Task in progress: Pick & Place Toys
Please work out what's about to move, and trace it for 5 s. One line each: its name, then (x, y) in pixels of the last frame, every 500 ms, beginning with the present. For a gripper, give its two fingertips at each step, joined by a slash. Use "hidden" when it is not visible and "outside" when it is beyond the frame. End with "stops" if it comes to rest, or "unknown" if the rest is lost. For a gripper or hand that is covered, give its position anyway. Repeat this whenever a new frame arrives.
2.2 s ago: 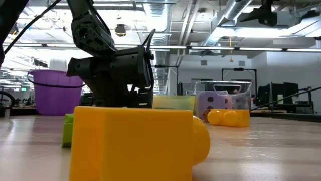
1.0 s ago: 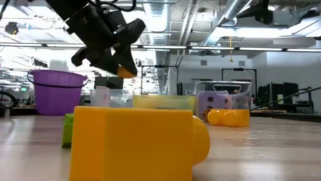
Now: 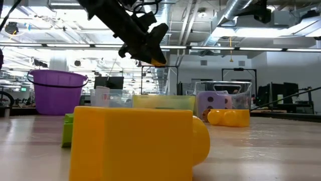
small yellow toy block: (157, 61) (164, 72) (171, 87) hidden hidden hidden hidden hidden hidden hidden hidden
robot's left gripper: (158, 64)/(165, 62) (167, 75)/(171, 73) (173, 89)/(177, 88) (173, 98)/(177, 98) (169, 102)/(175, 101) (169, 102)/(175, 101) (169, 101)/(175, 101) (171, 98)/(177, 98) (170, 98)/(178, 98) (177, 66)/(184, 63) outside

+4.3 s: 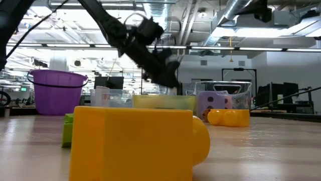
yellow two-stud toy block: (229, 118) (229, 118) (229, 118) (229, 118) (229, 118) (229, 118) (229, 118) (228, 118) (227, 118) (224, 116) (221, 115)
robot's left gripper: (174, 87)/(181, 87) (178, 12)/outside outside outside (213, 1)/outside (228, 48)/(237, 37) (231, 94)/(232, 92) (228, 101)/(224, 107) (225, 116)/(219, 124) (224, 117)/(218, 124) (223, 119)/(221, 123)
robot's right gripper: outside/(233, 14) outside/(234, 11) outside/(236, 8) outside outside outside outside outside outside outside outside

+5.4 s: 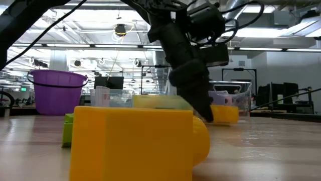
yellow two-stud toy block: (219, 114) (184, 95) (158, 74) (165, 68) (169, 78) (169, 86) (164, 89) (163, 89) hidden hidden hidden
robot's left gripper: (213, 116)/(212, 119) (192, 102)/(195, 101) (148, 77)/(154, 77) (162, 71)/(173, 69) (167, 81)/(179, 76) (165, 96)/(177, 89) (161, 95)/(173, 89) (160, 94)/(172, 89) (158, 93)/(172, 86) (165, 64)/(177, 57) (173, 24)/(182, 15)

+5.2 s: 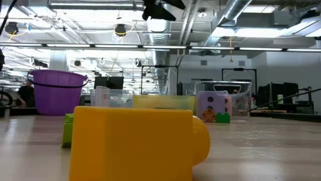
robot's left gripper: (176, 19)/(184, 8) (183, 2)/outside outside (122, 5)/outside (110, 39)/(51, 19) (108, 94)/(42, 97) (106, 117)/(51, 124) (97, 114)/(77, 114) (102, 110)/(85, 109) (122, 97)/(79, 89) (110, 123)/(57, 127)

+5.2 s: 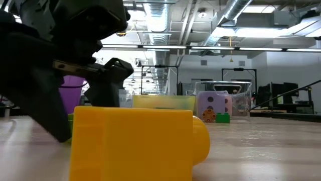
lime green toy block: (83, 129) (84, 129) (84, 129) (83, 129) (82, 129) hidden (158, 67) (179, 95) (196, 115) (202, 117) (202, 117)
robot's left gripper: (114, 127)/(64, 133) (117, 125)/(68, 132) (114, 126)/(72, 131) (107, 127)/(83, 130) (107, 127)/(82, 130) (114, 126)/(94, 128) (153, 88)/(149, 87) (169, 60)/(171, 57) (171, 62)/(174, 60) (177, 54)/(180, 51) (215, 28)/(218, 24)

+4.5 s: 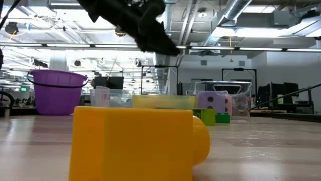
lime green toy block: (202, 117) (202, 117) (202, 117) (202, 117) (202, 117) (202, 112) (204, 99) (195, 83) (183, 73) (171, 63) (163, 79)
robot's left gripper: (177, 54)/(180, 51) (215, 28)/(218, 24) (216, 82)/(209, 85) (212, 105)/(205, 111) (207, 116)/(200, 122) (204, 118)/(203, 120) (208, 103)/(208, 103) (201, 61)/(203, 61) (186, 57)/(188, 57) (173, 64)/(175, 64) (165, 80)/(168, 80)

